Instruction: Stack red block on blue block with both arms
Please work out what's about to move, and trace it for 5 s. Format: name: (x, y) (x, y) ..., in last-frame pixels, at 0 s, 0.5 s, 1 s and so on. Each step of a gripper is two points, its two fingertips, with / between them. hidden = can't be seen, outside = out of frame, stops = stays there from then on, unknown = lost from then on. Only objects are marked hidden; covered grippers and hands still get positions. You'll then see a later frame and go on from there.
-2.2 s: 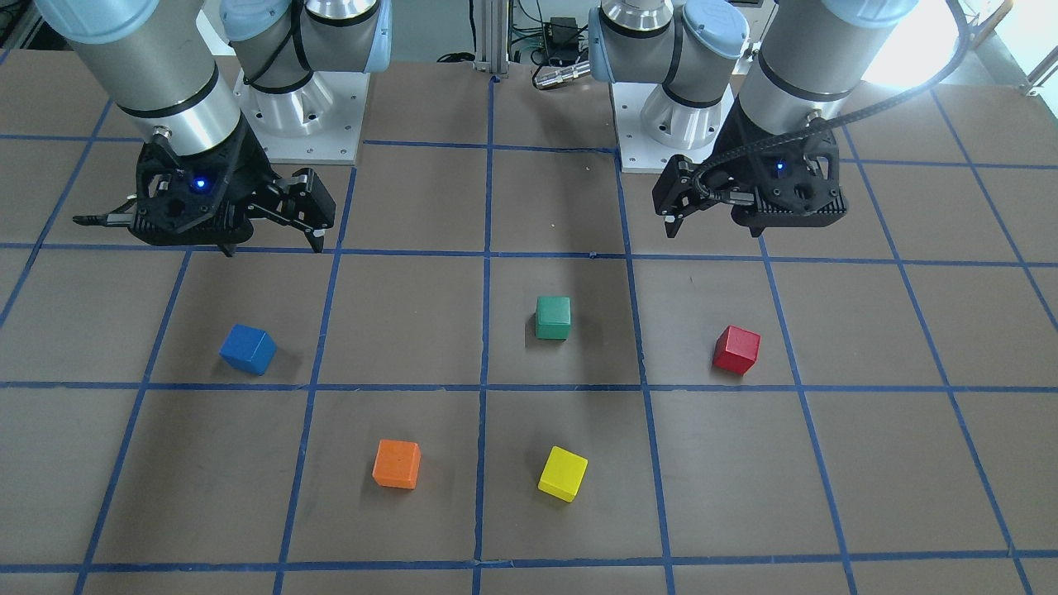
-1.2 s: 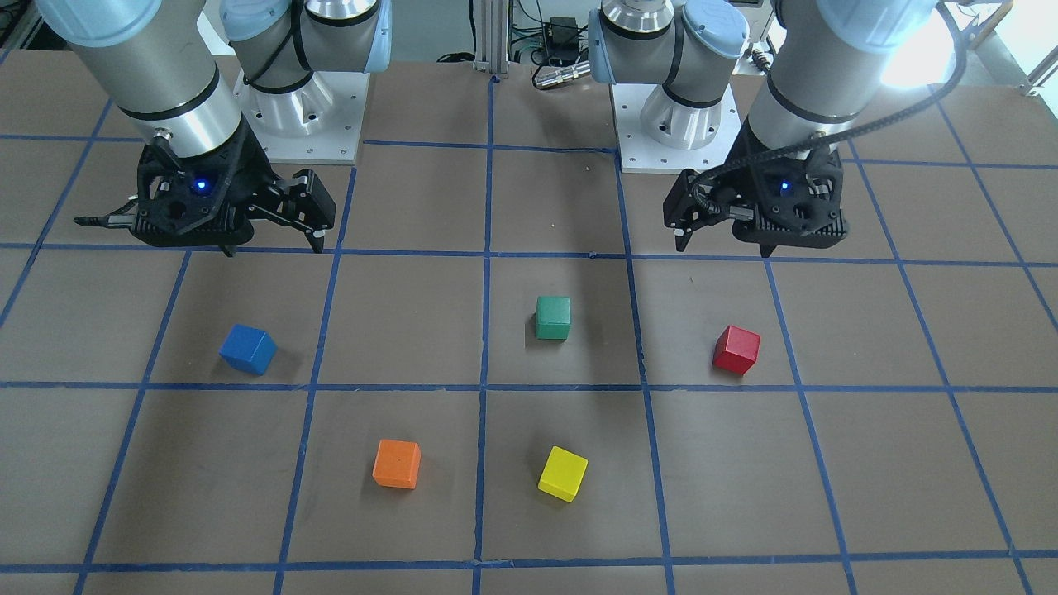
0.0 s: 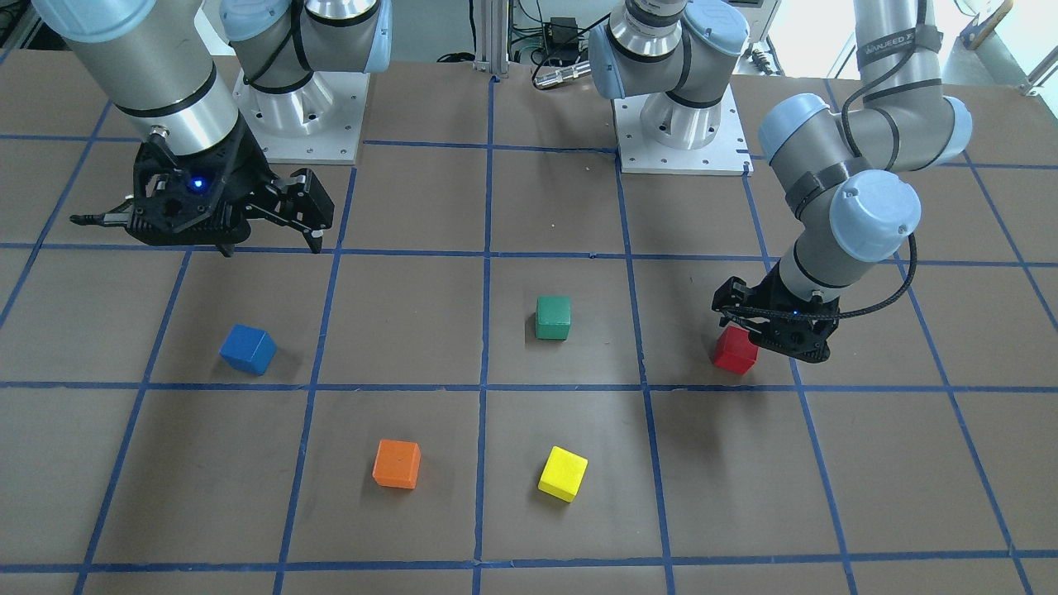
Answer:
red block: (737, 349) (737, 349) (727, 353) (715, 357) (692, 359) (623, 352) (553, 346) (496, 340) (476, 345) (455, 350) (445, 352)
robot's left gripper: (784, 339)/(726, 321) (776, 350)/(720, 332) (770, 354)/(727, 341) (766, 355)/(731, 345) (709, 355)/(671, 348) (592, 341)/(553, 337) (534, 334)/(496, 330) (520, 336)/(482, 332) (499, 341)/(461, 338) (467, 349)/(431, 345) (468, 350)/(431, 346)

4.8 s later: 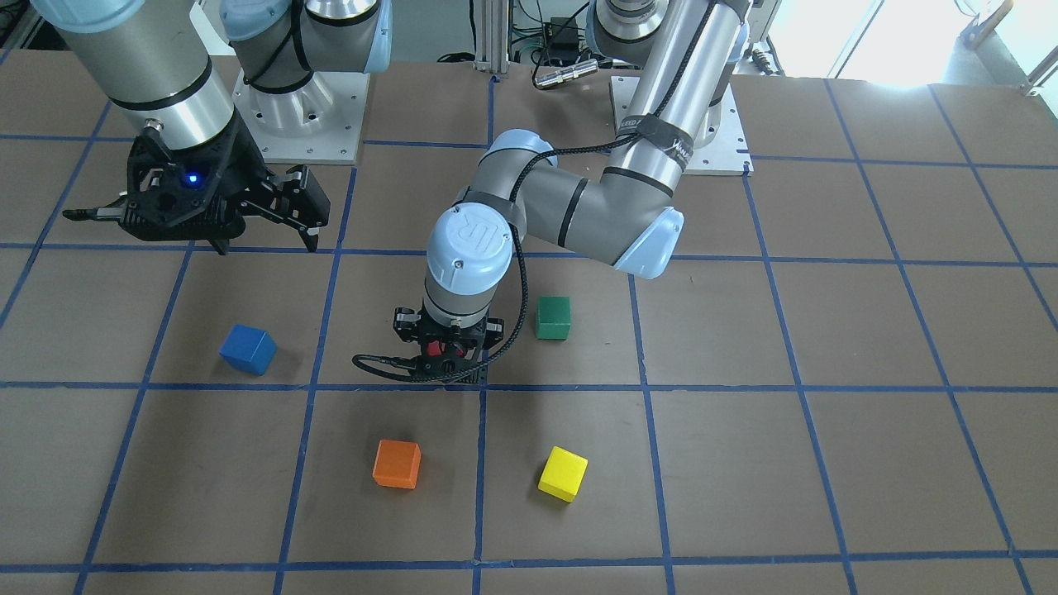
red block: (445, 352) (445, 352) (445, 352) (445, 352) (445, 352) (445, 352) (416, 343) (381, 331) (313, 332) (243, 333) (229, 335)
robot's left gripper: (464, 349)/(429, 345) (486, 349)/(426, 343) (567, 358)/(500, 357) (655, 325)/(584, 320) (698, 291)/(627, 282) stops
robot's right gripper: (311, 243)/(231, 248) (313, 243)/(234, 248) (346, 257)/(272, 258) (415, 284)/(348, 289) (455, 327)/(395, 330) (472, 342)/(416, 341) (463, 345)/(424, 343) (380, 320)/(342, 318) (264, 318)/(226, 316) (244, 331)/(207, 329) (246, 335)/(209, 333)

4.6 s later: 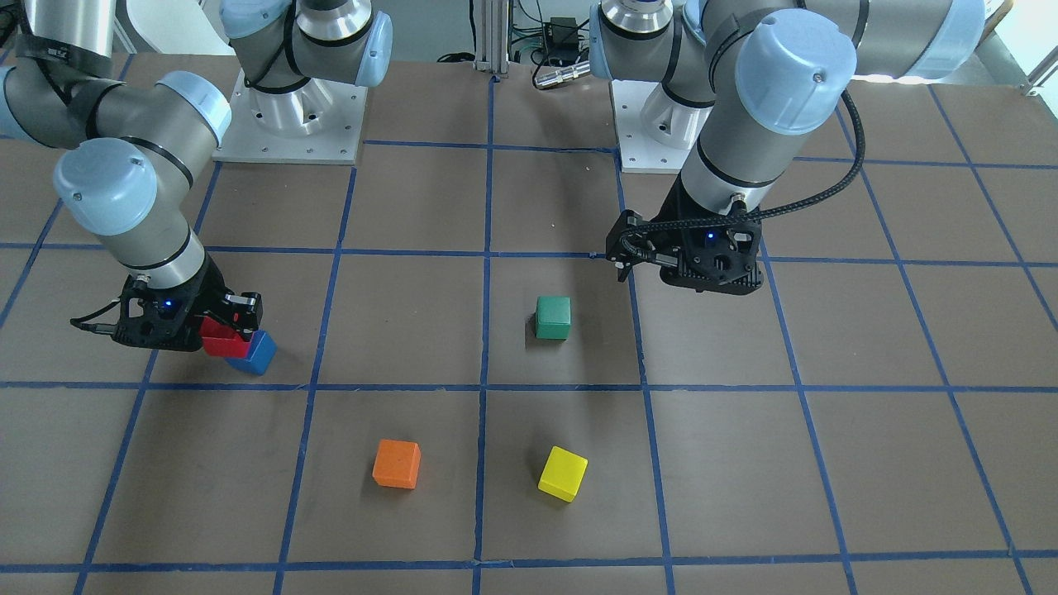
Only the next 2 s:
robot's right gripper: (245, 332)/(207, 330) (247, 335)/(210, 332) (254, 335)/(217, 333) (258, 336)/(205, 333) (236, 319)/(167, 314)

